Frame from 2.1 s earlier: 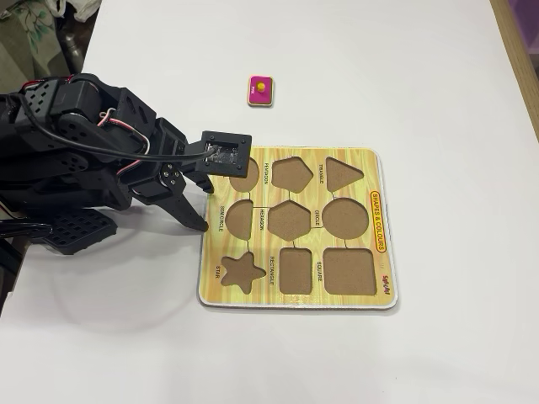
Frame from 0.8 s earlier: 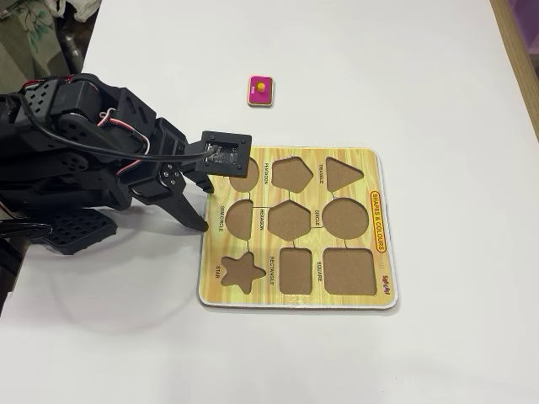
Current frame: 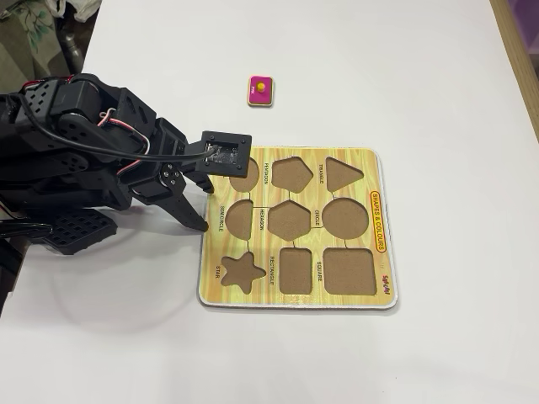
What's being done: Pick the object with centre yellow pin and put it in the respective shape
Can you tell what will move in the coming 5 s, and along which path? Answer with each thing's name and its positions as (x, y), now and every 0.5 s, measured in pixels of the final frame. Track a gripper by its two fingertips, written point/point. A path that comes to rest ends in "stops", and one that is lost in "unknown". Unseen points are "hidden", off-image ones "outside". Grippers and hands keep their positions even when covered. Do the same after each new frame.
gripper: (212, 197)/(206, 230) (213, 196)/(206, 229) (212, 177)/(205, 211) (250, 137)/(249, 173) (240, 79)/(253, 107) (242, 55)/(261, 77) (241, 58)/(262, 75) (243, 62)/(264, 79) (244, 77)/(264, 93) (248, 79)/(268, 97) (248, 81)/(267, 99)

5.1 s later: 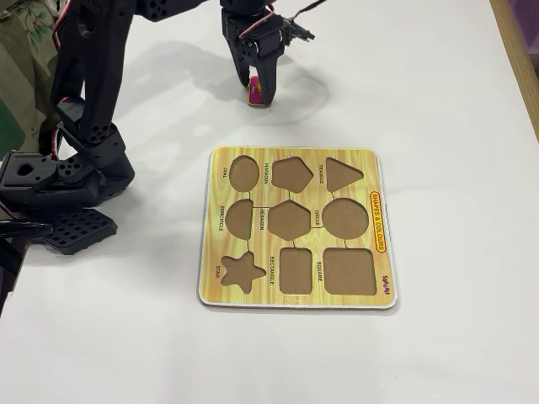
pink rectangle piece with yellow pin: (261, 91) (265, 88) (266, 80) stops
gripper: (247, 87)/(266, 105) (251, 86)/(270, 103) (250, 89)/(260, 98) (251, 87)/(270, 104) (251, 87)/(269, 104) (258, 76)/(277, 93) (262, 74)/(281, 91) (261, 76)/(280, 94) (269, 72)/(288, 90) (266, 77)/(285, 94) (265, 80)/(284, 97)

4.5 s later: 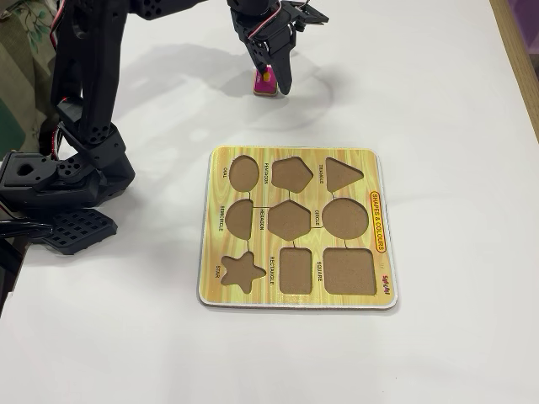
pink rectangle piece with yellow pin: (266, 80) (266, 80) (266, 80) (266, 81) (265, 81) (260, 85) (255, 89) (252, 90) stops
gripper: (266, 77)/(285, 94) (265, 80)/(284, 97) (265, 81)/(277, 92) (266, 81)/(275, 90) (261, 88)/(270, 96) (254, 90)/(263, 98) (251, 93)/(259, 101) (247, 93)/(256, 102) (247, 94)/(261, 106) (245, 95)/(260, 107) (239, 98)/(254, 111)

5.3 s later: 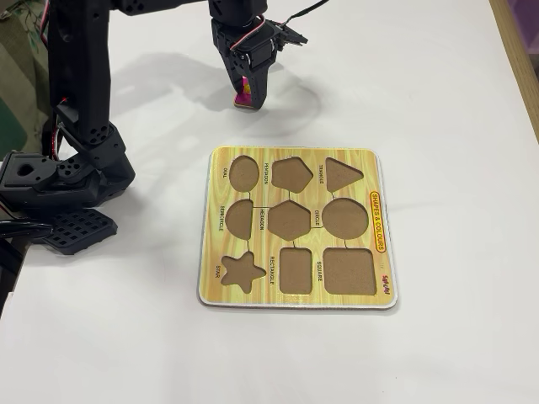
pink rectangle piece with yellow pin: (248, 93) (249, 93) (250, 91) (250, 91) (250, 91) (250, 91) (250, 91) (250, 91) (251, 92) (257, 103) (277, 136)
gripper: (240, 98)/(254, 111) (243, 95)/(252, 104) (243, 95)/(243, 95) (244, 95)/(253, 103) (244, 95)/(252, 103) (244, 95)/(252, 102) (248, 92)/(256, 99) (248, 92)/(256, 99) (249, 92)/(252, 94) (261, 93)/(264, 96) (281, 129)/(285, 133)

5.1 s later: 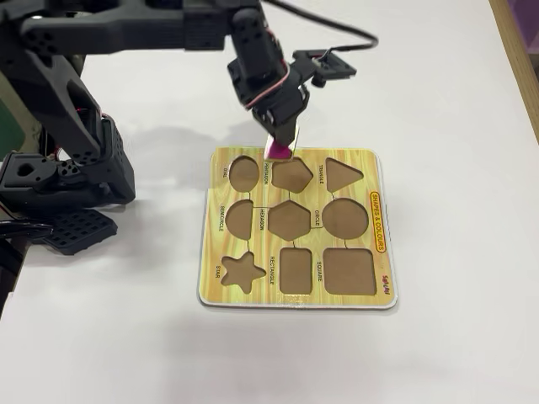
pink rectangle piece with yellow pin: (281, 142) (274, 186) (266, 231) (268, 271) (291, 265) (308, 260) (300, 263) (296, 265) (296, 266) stops
gripper: (277, 142)/(281, 146) (271, 186)/(276, 188) (260, 236)/(264, 239) (272, 278)/(277, 282) (288, 282)/(292, 287) (301, 253)/(307, 257) (299, 255)/(304, 258) (293, 257)/(298, 261) (293, 257)/(298, 261) (292, 261)/(297, 265) (292, 262)/(314, 279)

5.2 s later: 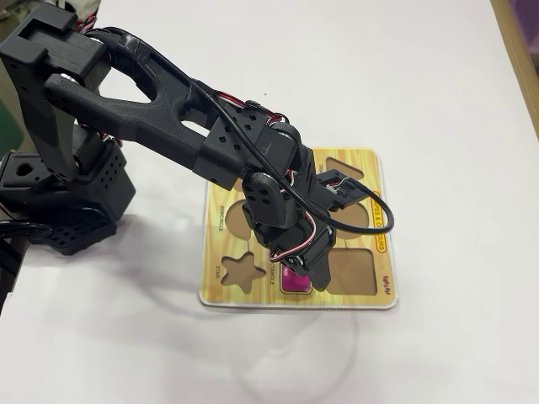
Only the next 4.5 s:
gripper: (292, 262)/(320, 283) (284, 250)/(303, 280) (270, 229)/(274, 263) (257, 211)/(247, 246) (246, 185)/(236, 220) (245, 193)/(235, 227) (228, 211)/(219, 242) (218, 213)/(208, 244) (208, 214)/(198, 245) (208, 214)/(198, 245)

